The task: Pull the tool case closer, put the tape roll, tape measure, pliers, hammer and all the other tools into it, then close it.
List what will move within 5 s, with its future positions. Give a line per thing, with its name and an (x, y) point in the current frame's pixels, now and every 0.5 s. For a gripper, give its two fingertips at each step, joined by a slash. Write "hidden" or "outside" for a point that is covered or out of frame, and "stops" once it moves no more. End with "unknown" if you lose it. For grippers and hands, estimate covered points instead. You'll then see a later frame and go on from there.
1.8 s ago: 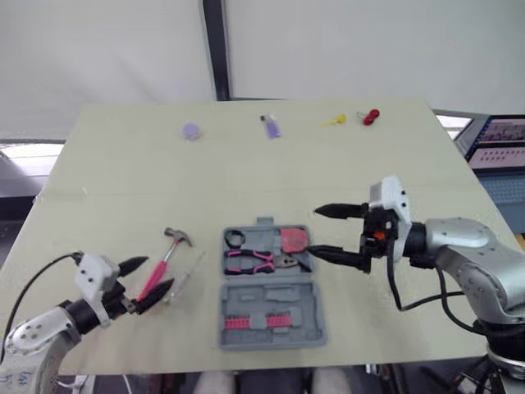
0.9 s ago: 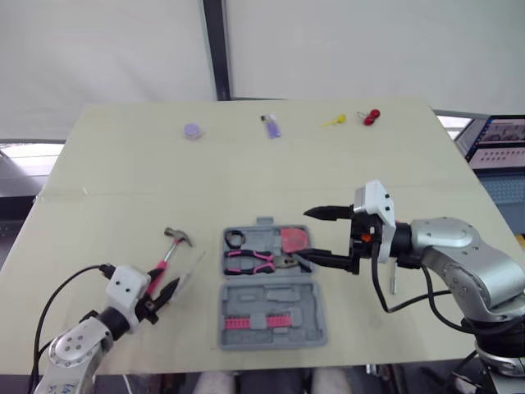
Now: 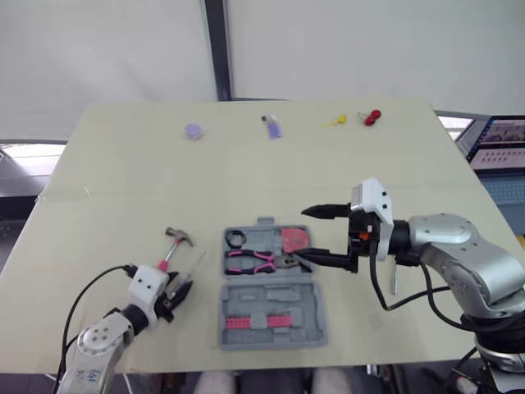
clear tester screwdriver: (185, 279) (187, 277) (191, 272) (211, 263) (239, 274) (249, 279) (259, 284) (262, 287) stops
left gripper: (179, 272)/(194, 281) (182, 271)/(193, 278) (188, 268)/(195, 273) (206, 257)/(211, 266) (234, 268)/(238, 278) (245, 272)/(249, 282) (256, 277)/(259, 286) (260, 280)/(263, 290) stops
right gripper: (300, 213)/(292, 252) (301, 213)/(294, 256) (304, 219)/(300, 264) (317, 242)/(316, 285) (321, 250)/(319, 292) stops

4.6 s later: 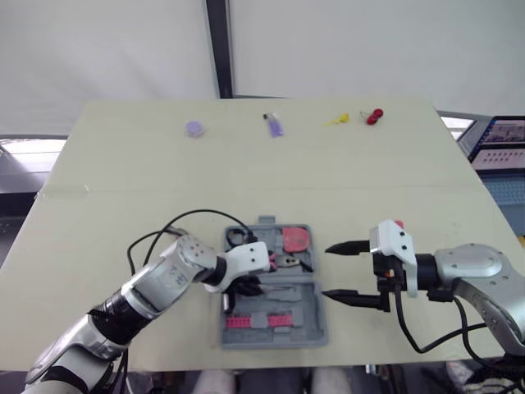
left gripper: (261, 282)/(264, 292) (263, 282)/(265, 290) (263, 282)/(265, 289) (272, 260)/(267, 296) (271, 245)/(269, 283) (263, 251)/(267, 268) (260, 270)/(263, 278) (261, 279)/(263, 283) (265, 279)/(267, 284) (267, 278)/(269, 282) (267, 276)/(269, 280)

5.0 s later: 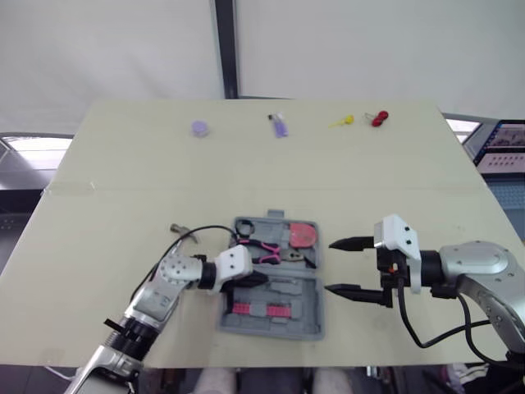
clear tester screwdriver: (263, 279) (264, 280) (264, 280) (260, 278) (255, 279) (252, 280) (254, 279) (257, 278) stops
pink-handled hammer: (169, 263) (169, 264) (169, 264) (166, 264) (160, 269) (157, 270) (160, 268) (163, 266) stops
pink-handled screwdriver: (402, 255) (401, 256) (400, 256) (398, 254) (391, 251) (389, 250) (391, 251) (394, 252) stops
left gripper: (267, 276)/(269, 280) (267, 277)/(269, 281) (264, 266)/(266, 278) (221, 221)/(227, 257) (84, 228)/(115, 243) (41, 254)/(80, 263) (98, 249)/(132, 257) (153, 243)/(175, 250) (168, 243)/(179, 247) (172, 240)/(182, 244) (176, 236)/(185, 240)
right gripper: (328, 246)/(324, 287) (329, 246)/(324, 287) (333, 241)/(327, 281) (372, 223)/(357, 253) (457, 238)/(429, 251) (466, 248)/(436, 257) (388, 227)/(370, 251) (299, 202)/(293, 242) stops

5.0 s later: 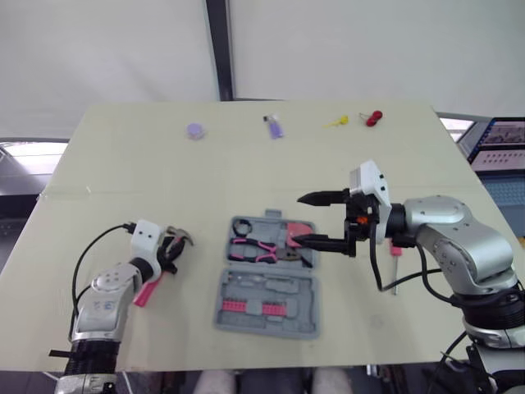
pink-handled hammer: (164, 265) (163, 264) (159, 223) (212, 235) (242, 259) (262, 281) (269, 288) (271, 290) stops
left gripper: (176, 236)/(185, 240) (175, 237)/(182, 239) (181, 199)/(187, 204) (242, 225)/(248, 234) (272, 256)/(277, 264) (290, 283)/(294, 290) (298, 290)/(302, 297) (299, 293)/(302, 299) (301, 295)/(304, 302) stops
right gripper: (297, 200)/(291, 238) (295, 200)/(291, 239) (304, 202)/(299, 241) (321, 214)/(315, 253) (335, 231)/(330, 271) (347, 250)/(343, 289) (355, 260)/(353, 300) (359, 259)/(357, 299) stops

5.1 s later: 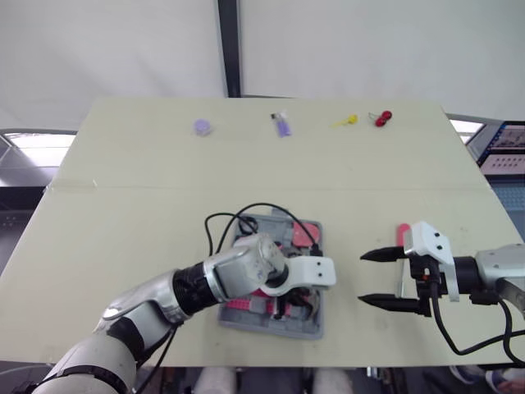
left gripper: (304, 296)/(307, 303) (303, 295)/(306, 302) (302, 291)/(304, 298) (302, 293)/(304, 300) (316, 263)/(301, 316) (322, 236)/(320, 272) (308, 236)/(312, 254) (277, 269)/(280, 275) (269, 286)/(272, 290) (271, 286)/(273, 290) (264, 278)/(267, 285)
right gripper: (359, 258)/(358, 297) (359, 257)/(357, 296) (357, 254)/(354, 293) (357, 254)/(354, 292) (357, 254)/(354, 292) (357, 254)/(353, 293) (355, 250)/(351, 289) (352, 242)/(348, 282) (352, 243)/(348, 283) (353, 246)/(350, 285) (359, 244)/(354, 282)

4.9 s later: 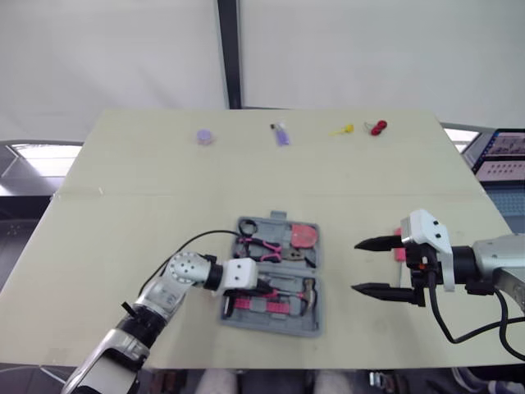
clear tester screwdriver: (266, 277) (259, 277) (257, 276) stops
pink-handled screwdriver: (401, 259) (395, 255) (393, 253) (394, 253) (395, 253) (391, 250) (390, 250) (390, 249) (391, 247) (339, 264) (274, 287)
left gripper: (272, 288)/(273, 292) (234, 236)/(243, 258) (163, 228)/(184, 248) (70, 249)/(105, 254) (143, 213)/(171, 231) (264, 222)/(271, 260) (292, 224)/(299, 265) (299, 221)/(308, 262) (300, 220)/(308, 261) (258, 254)/(265, 300) (206, 297)/(211, 348)
right gripper: (354, 247)/(350, 286) (379, 234)/(368, 265) (419, 234)/(397, 253) (469, 244)/(435, 248) (451, 246)/(415, 244) (405, 247)/(382, 243) (392, 246)/(375, 243) (388, 245)/(376, 244) (393, 245)/(384, 244) (343, 262)/(337, 265) (280, 284)/(275, 292)

